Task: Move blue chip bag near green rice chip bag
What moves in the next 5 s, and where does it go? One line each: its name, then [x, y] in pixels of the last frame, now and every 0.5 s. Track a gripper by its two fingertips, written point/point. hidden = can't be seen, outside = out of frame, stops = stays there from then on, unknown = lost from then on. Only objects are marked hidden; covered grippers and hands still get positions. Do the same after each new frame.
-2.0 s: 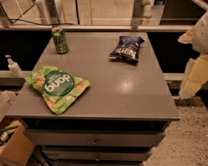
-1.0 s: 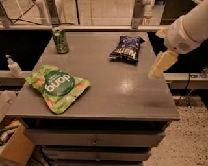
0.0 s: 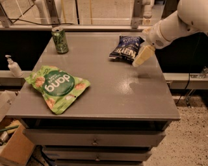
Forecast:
blue chip bag: [127, 49] [127, 49] [127, 49] [125, 47] [124, 46] stops
robot gripper: [135, 65]/[143, 31] [131, 63]/[142, 32] [129, 63]/[141, 33] [127, 60]/[137, 37] [130, 53]/[135, 42] [135, 47]/[135, 44] [136, 45]/[136, 43] [134, 45]/[135, 41] [131, 49]/[134, 39] [127, 56]/[139, 33] [124, 59]/[137, 34]

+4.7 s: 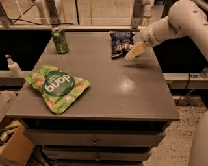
blue chip bag: [124, 44] [124, 44] [123, 45] [123, 43] [124, 43] [122, 44] [117, 52] [106, 66] [93, 77] [89, 78] [86, 77]
robot gripper: [126, 59]/[140, 31] [123, 59]/[135, 36] [122, 55]/[128, 42] [124, 51]/[127, 43] [128, 46]/[130, 41] [128, 47]/[130, 41] [126, 53]/[128, 46] [115, 67]/[117, 60] [103, 79]/[105, 71] [98, 81]/[100, 73] [95, 79]/[97, 71]

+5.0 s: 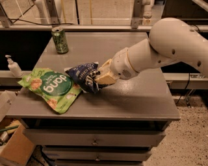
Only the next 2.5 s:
blue chip bag: [86, 77] [87, 79] [88, 81] stops
robot gripper: [95, 79]/[97, 71] [92, 83]/[96, 68] [93, 93]/[100, 58] [100, 93]/[107, 54] [116, 90]/[123, 50] [130, 86]/[136, 48]

